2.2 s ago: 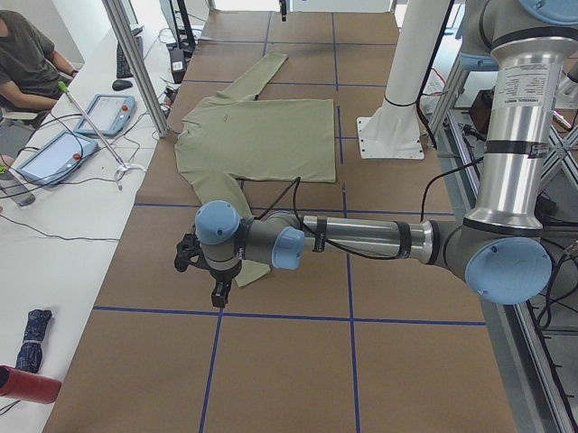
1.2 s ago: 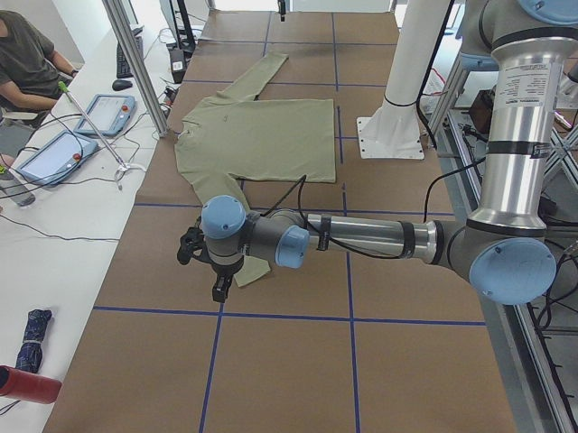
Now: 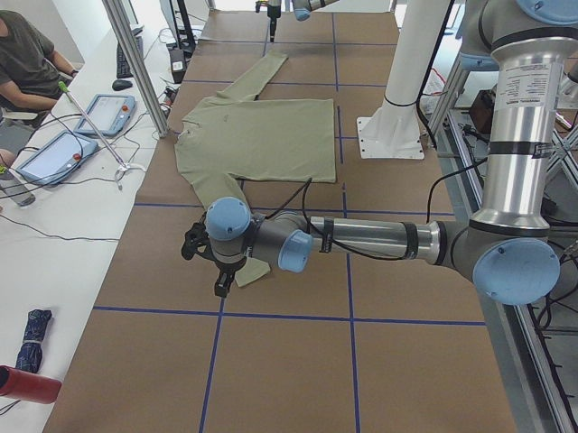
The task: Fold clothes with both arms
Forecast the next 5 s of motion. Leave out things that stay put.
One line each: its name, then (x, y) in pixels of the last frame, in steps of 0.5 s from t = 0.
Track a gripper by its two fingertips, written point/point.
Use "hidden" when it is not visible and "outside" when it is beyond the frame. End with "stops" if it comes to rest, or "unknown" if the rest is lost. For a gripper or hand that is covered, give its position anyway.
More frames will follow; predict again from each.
robot's right gripper: (270, 44)/(271, 38) (268, 50)/(270, 44) (270, 53)/(272, 47) (271, 54)/(273, 48) (271, 54)/(273, 50) (272, 53)/(272, 52) (268, 50)/(268, 50) (264, 65)/(264, 65) (251, 101)/(251, 101) (247, 137)/(247, 137) (249, 147)/(249, 147)

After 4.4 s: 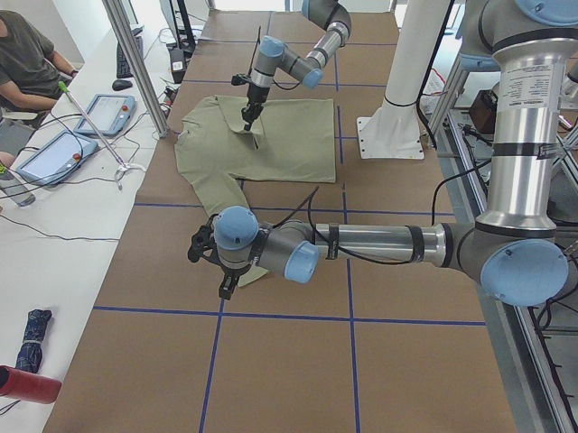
robot's left gripper: (230, 290)/(242, 260) (229, 288)/(242, 259) (232, 293)/(245, 264) (240, 291)/(248, 262) (240, 297)/(246, 270) (237, 292)/(243, 271) (238, 290)/(243, 272) (239, 289)/(244, 272) (239, 287)/(243, 273) (240, 283)/(243, 275) (241, 265)/(241, 265)
robot's right gripper: (247, 133)/(247, 132) (249, 147)/(249, 147) (245, 151)/(247, 150) (241, 151)/(251, 146) (250, 134)/(260, 129) (259, 118)/(268, 114) (260, 117)/(269, 113) (260, 117)/(269, 113) (261, 117)/(269, 113) (261, 118)/(270, 114) (263, 113)/(271, 109)

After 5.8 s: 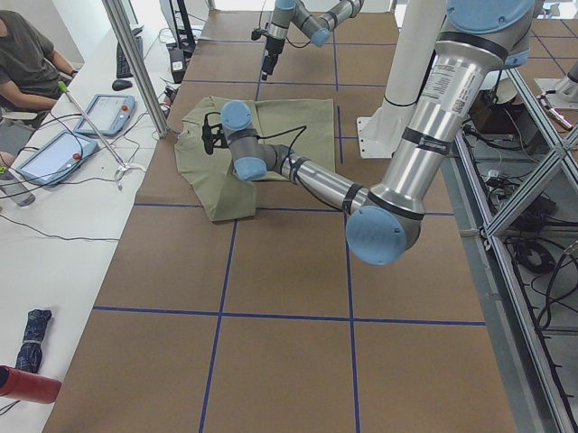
robot's left gripper: (238, 153)/(238, 152) (245, 101)/(245, 100) (252, 90)/(252, 89) (258, 90)/(256, 85) (261, 90)/(257, 76) (262, 102)/(259, 89) (268, 126)/(268, 112) (270, 133)/(270, 118) (270, 134)/(270, 119) (270, 134)/(269, 120) (275, 138)/(273, 123)
robot's right gripper: (264, 80)/(270, 75) (269, 69)/(273, 64) (273, 65)/(277, 60) (274, 64)/(278, 59) (274, 64)/(278, 59) (280, 73)/(286, 69) (311, 97)/(317, 91) (328, 104)/(335, 98) (329, 104)/(335, 99) (330, 103)/(332, 101) (331, 100)/(332, 100)

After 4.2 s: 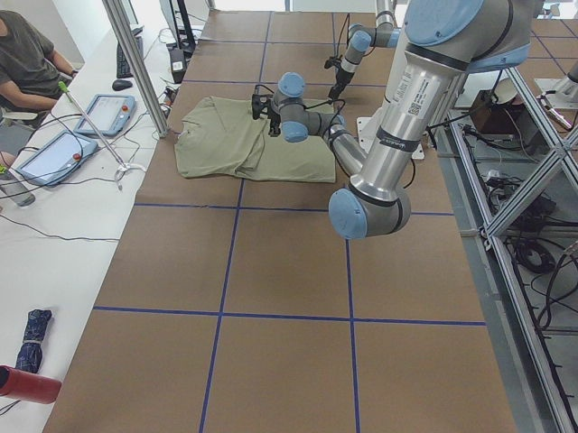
olive green long-sleeve shirt: (256, 139) (256, 139) (256, 139) (256, 139) (256, 139) (256, 139) (256, 139) (256, 138) (258, 138) (266, 136) (268, 135)
robot's left gripper: (270, 134)/(270, 119) (270, 134)/(269, 119) (283, 141)/(279, 127) (315, 159)/(309, 145) (331, 177)/(324, 166) (334, 181)/(328, 171) (335, 183)/(330, 174) (335, 182)/(332, 176) (335, 171)/(334, 171) (353, 158)/(353, 158) (357, 143)/(357, 142)
robot's right gripper: (329, 104)/(334, 100) (331, 102)/(331, 102) (332, 99)/(332, 99) (332, 98)/(333, 98) (333, 98)/(333, 98) (333, 99)/(333, 99) (332, 99)/(333, 99) (332, 99)/(333, 98) (332, 98)/(332, 98) (340, 90)/(340, 90) (341, 81)/(341, 80)

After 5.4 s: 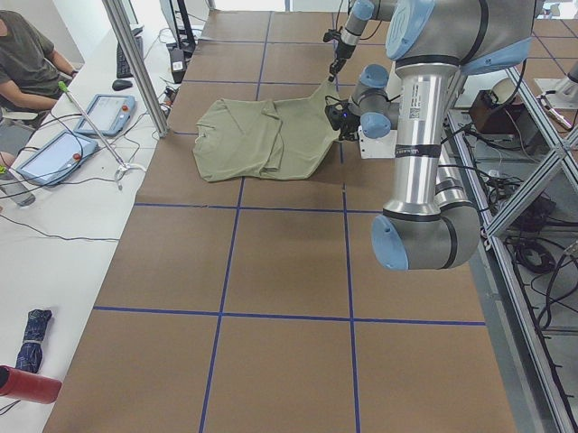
olive green long-sleeve shirt: (262, 136) (253, 139) (247, 139) (241, 140) stops
robot's left gripper: (340, 139)/(340, 139) (292, 144)/(292, 144) (244, 154)/(244, 154) (220, 164)/(220, 163) (207, 169)/(207, 168) (206, 171)/(206, 171) (204, 172)/(204, 166) (206, 166)/(206, 158) stops
robot's right gripper: (330, 81)/(330, 81) (297, 82)/(297, 81) (256, 79)/(257, 79) (239, 88)/(239, 88) (227, 92)/(227, 91) (224, 92)/(224, 91) (221, 92)/(224, 89) (249, 92)/(254, 89) (267, 98)/(274, 95) (270, 102)/(278, 99) (271, 103)/(276, 101)

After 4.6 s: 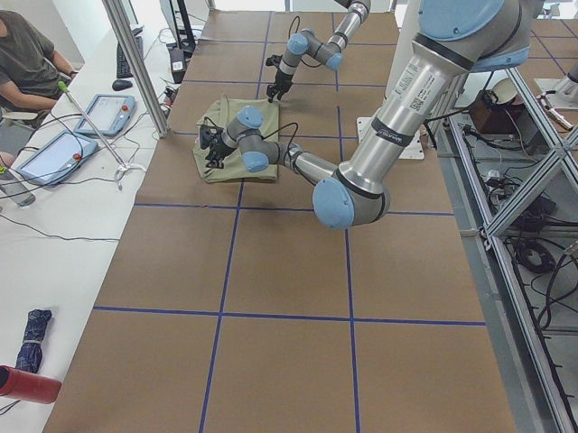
olive green long-sleeve shirt: (238, 140) (238, 140) (239, 139) (259, 131) (279, 123) (294, 118) (303, 116) stops
robot's left gripper: (208, 167)/(208, 160) (208, 167)/(207, 160) (208, 167)/(208, 160) (217, 161)/(217, 154) (260, 149)/(259, 138) (301, 154)/(296, 136) (308, 154)/(301, 136) (302, 154)/(296, 140) (297, 162)/(291, 150) (295, 161)/(293, 157) (280, 155)/(280, 154)
robot's right gripper: (270, 102)/(278, 99) (271, 103)/(276, 101) (274, 99)/(275, 98) (296, 92)/(296, 92) (332, 91)/(332, 91) (353, 88)/(353, 88) (351, 89)/(356, 84) (333, 82)/(344, 76) (328, 82)/(339, 76) stops

